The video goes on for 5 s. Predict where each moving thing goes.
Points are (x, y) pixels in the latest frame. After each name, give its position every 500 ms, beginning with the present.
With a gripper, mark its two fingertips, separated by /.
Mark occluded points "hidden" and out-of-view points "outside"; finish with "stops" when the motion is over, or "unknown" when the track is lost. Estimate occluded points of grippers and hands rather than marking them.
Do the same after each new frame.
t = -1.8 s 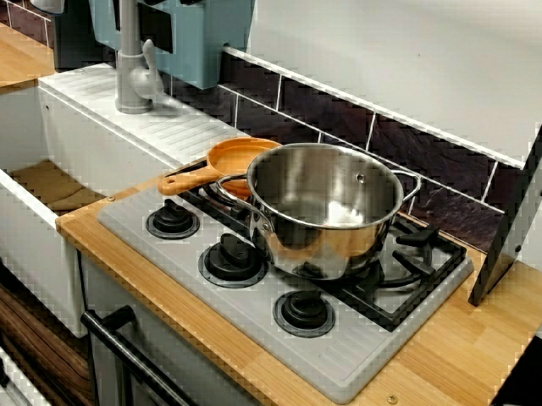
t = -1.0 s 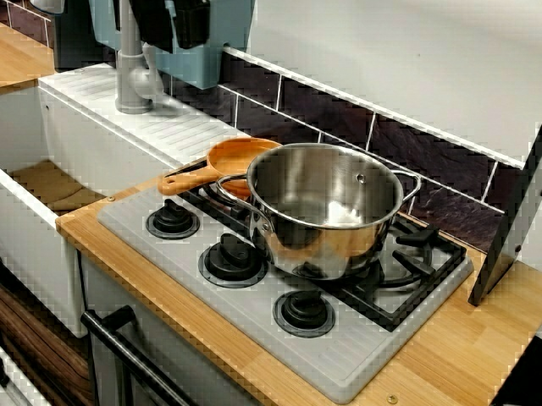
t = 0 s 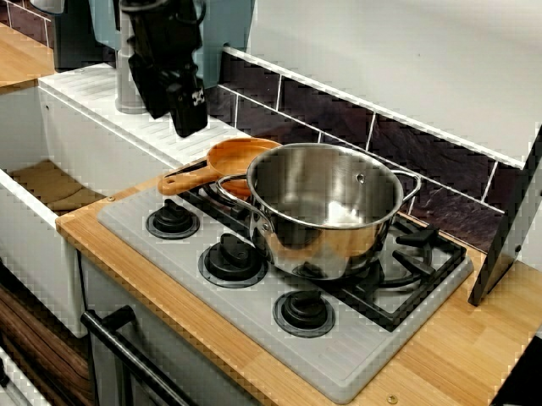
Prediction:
orange frying pan: (232, 167) (232, 167) (232, 167) (232, 167) (232, 167) (232, 165) (232, 161) (232, 135) (234, 96) (243, 74) (252, 74)
black robot gripper: (161, 114)/(191, 133) (167, 128)/(198, 150) (174, 151)/(202, 173) (171, 162)/(200, 187) (169, 174)/(197, 200) (170, 180)/(194, 201) (173, 182)/(189, 195) (173, 159)/(185, 167) (171, 122)/(184, 128) (178, 101)/(188, 106) (185, 101)/(193, 107)

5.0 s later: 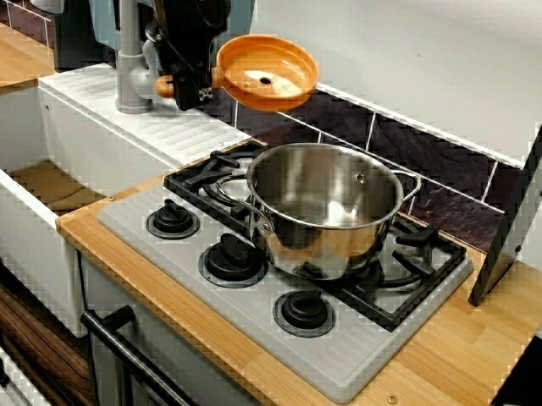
orange frying pan: (252, 74) (258, 70) (267, 63) (273, 69) (274, 78) (274, 80) (281, 64) (294, 29) (297, 8) (297, 0) (299, 0)
black robot gripper: (185, 101)/(193, 107) (187, 109)/(194, 116) (196, 118)/(202, 127) (201, 141)/(206, 151) (199, 155)/(202, 166) (200, 144)/(205, 155) (208, 104)/(217, 110) (223, 55)/(233, 56) (225, 31)/(235, 30) (222, 20)/(231, 18) (218, 15)/(227, 13)

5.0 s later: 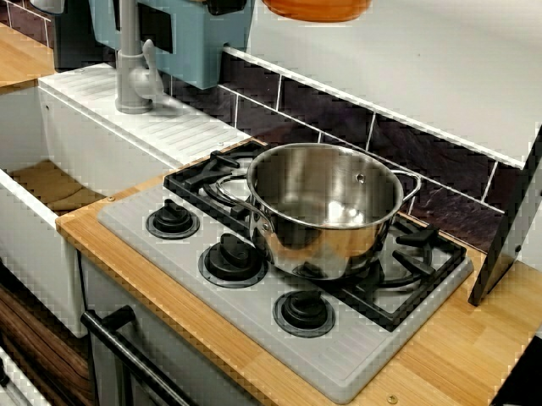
orange frying pan: (299, 0) (306, 0) (316, 0) (349, 22) (390, 55) (420, 90) (441, 115) (423, 130) (385, 128) (346, 95) (306, 62)
black robot gripper: (218, 15)/(227, 13) (217, 15)/(226, 12) (219, 19)/(230, 16) (248, 41)/(259, 40) (284, 74)/(295, 75) (311, 106)/(322, 110) (329, 130)/(340, 135) (315, 143)/(326, 148) (287, 140)/(298, 146) (257, 111)/(268, 115) (227, 81)/(238, 83)

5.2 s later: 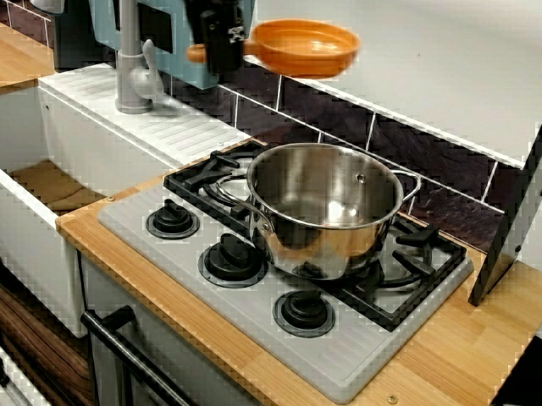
orange frying pan: (290, 49) (235, 47) (209, 70) (196, 93) (204, 124) (217, 153) (219, 167) stops
black robot gripper: (215, 69)/(226, 71) (169, 68)/(179, 70) (141, 89)/(152, 93) (128, 112)/(139, 118) (138, 144)/(149, 151) (156, 171)/(166, 179) (160, 177)/(173, 187) (155, 159)/(173, 173) (150, 140)/(173, 159) (167, 112)/(194, 134) (221, 84)/(252, 107)

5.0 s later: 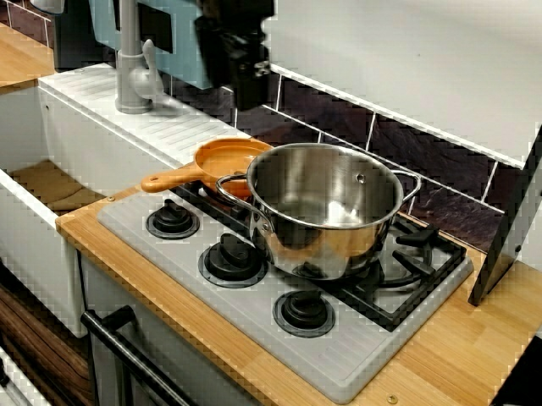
steel pot with two handles: (322, 210) (322, 210) (321, 209) (319, 209) (318, 208) (313, 206) (305, 203) stops
black robot gripper: (221, 84)/(252, 107) (272, 118)/(304, 149) (281, 144)/(313, 174) (289, 169)/(322, 198) (298, 195)/(330, 222) (297, 206)/(322, 222) (286, 193)/(296, 204) (278, 165)/(289, 173) (270, 149)/(288, 159) (243, 111)/(273, 125) (207, 69)/(242, 85)

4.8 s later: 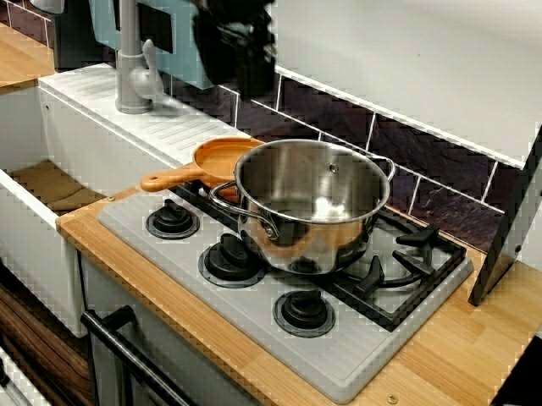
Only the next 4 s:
black robot gripper: (221, 81)/(257, 96) (192, 60)/(227, 76) (191, 74)/(225, 90) (190, 87)/(223, 104) (192, 104)/(224, 122) (192, 119)/(224, 138) (194, 132)/(222, 150) (197, 143)/(218, 158) (199, 149)/(210, 158)

